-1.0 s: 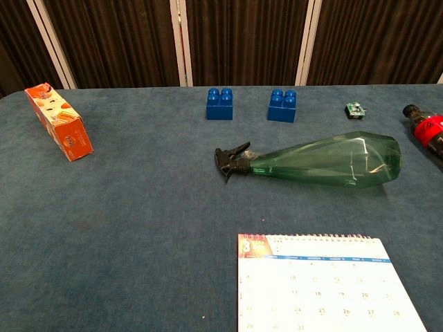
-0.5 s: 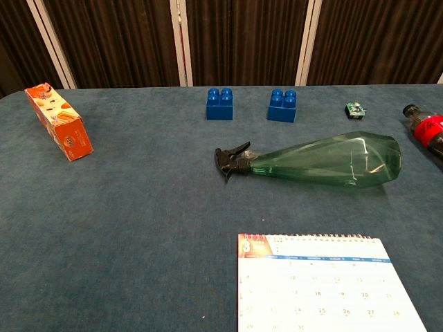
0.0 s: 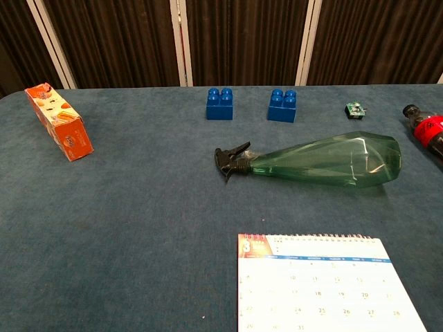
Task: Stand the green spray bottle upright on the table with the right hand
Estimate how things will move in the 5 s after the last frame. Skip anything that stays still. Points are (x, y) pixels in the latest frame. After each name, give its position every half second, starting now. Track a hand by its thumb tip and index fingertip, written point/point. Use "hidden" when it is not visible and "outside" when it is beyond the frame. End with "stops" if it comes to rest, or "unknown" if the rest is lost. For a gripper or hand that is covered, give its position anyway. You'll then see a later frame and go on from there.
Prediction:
green spray bottle: (320, 161) (320, 161) (320, 161) (320, 161) (320, 161) (320, 160) (321, 156) (314, 143) (301, 99) (333, 48) (376, 60)
five-fingered robot hand: outside (417, 182)/(355, 86) (355, 169)/(310, 105) (333, 178)/(293, 123) (319, 186)/(278, 131) (316, 183)/(276, 131) (319, 188)/(285, 142) (307, 174)/(277, 130) (294, 132)/(278, 71) (313, 58)/(320, 12) (364, 65)/(378, 5)

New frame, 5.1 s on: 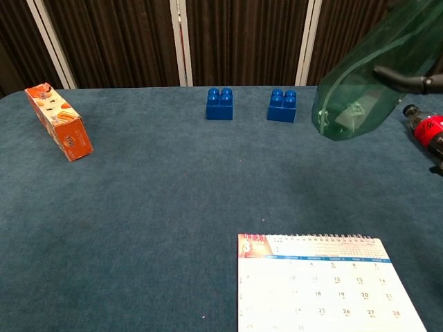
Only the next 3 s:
green spray bottle: (384, 66) (356, 123) (355, 124) (363, 123) (373, 124) (361, 120) (353, 116)
five-fingered robot hand: (375, 71)/(390, 6) (333, 159)/(339, 78) (333, 158)/(336, 88) (345, 155)/(343, 88) (360, 165)/(354, 92) (370, 168)/(364, 91) (399, 161)/(392, 80)

